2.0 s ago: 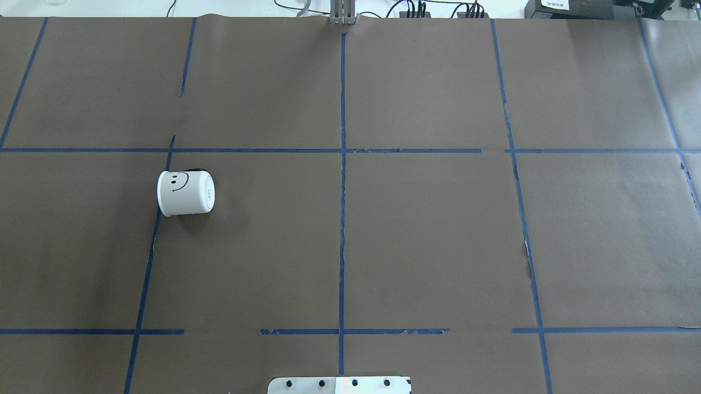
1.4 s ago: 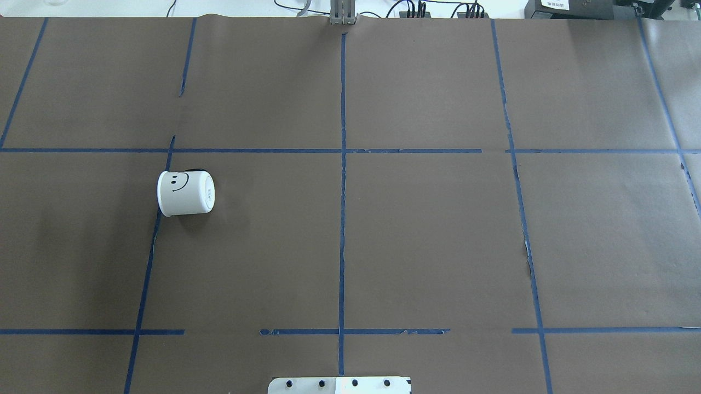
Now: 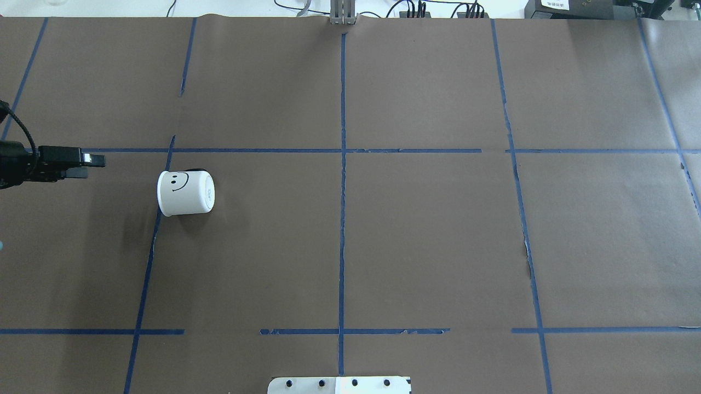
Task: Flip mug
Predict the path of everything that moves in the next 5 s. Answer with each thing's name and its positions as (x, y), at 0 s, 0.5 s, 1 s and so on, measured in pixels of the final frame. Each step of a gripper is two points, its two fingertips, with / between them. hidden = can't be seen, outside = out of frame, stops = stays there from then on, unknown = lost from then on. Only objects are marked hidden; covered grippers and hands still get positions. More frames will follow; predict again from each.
white smiley mug: (186, 193) (186, 193) (186, 193) (187, 192) (190, 191) (193, 190) (203, 189) (220, 188) (242, 182) (275, 165) (302, 165)
robot's left gripper: (85, 172)/(103, 162) (118, 184)/(125, 165) (149, 190)/(151, 167) (160, 188)/(162, 166) (172, 188)/(175, 166) (181, 183)/(184, 167) (196, 173)/(197, 171) (216, 176)/(217, 174) (244, 164)/(246, 162) (285, 144)/(288, 142) (319, 149)/(322, 148)

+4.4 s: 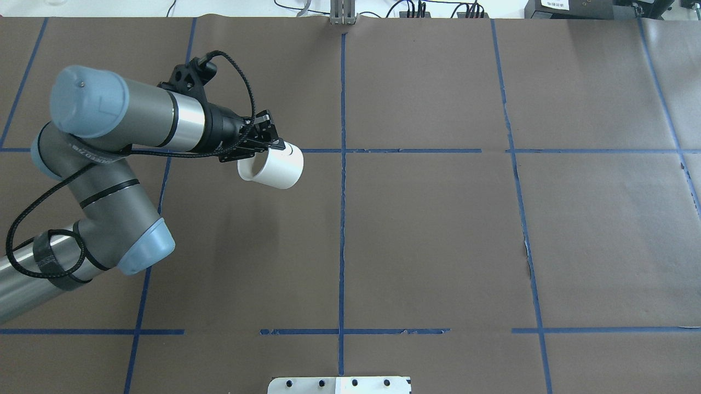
white smiley mug: (272, 165) (299, 165) (313, 177) (325, 191) (335, 203) stops
robot's left gripper: (281, 146)/(283, 145) (316, 144)/(319, 144) (334, 174)/(337, 173) (344, 185)/(348, 185) (351, 196)/(354, 196) (346, 201)/(365, 201) (337, 195)/(382, 197) (302, 165)/(348, 173) (229, 116)/(273, 130) (123, 79)/(163, 99) outside/(25, 86)

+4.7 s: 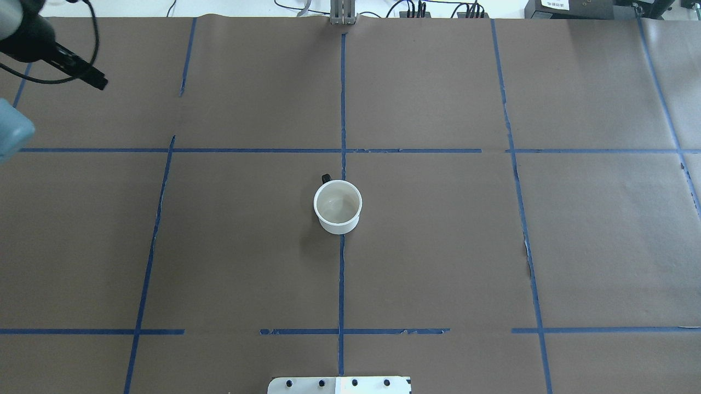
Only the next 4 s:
robot's left gripper: (61, 63)/(101, 86) outside outside outside outside outside stops

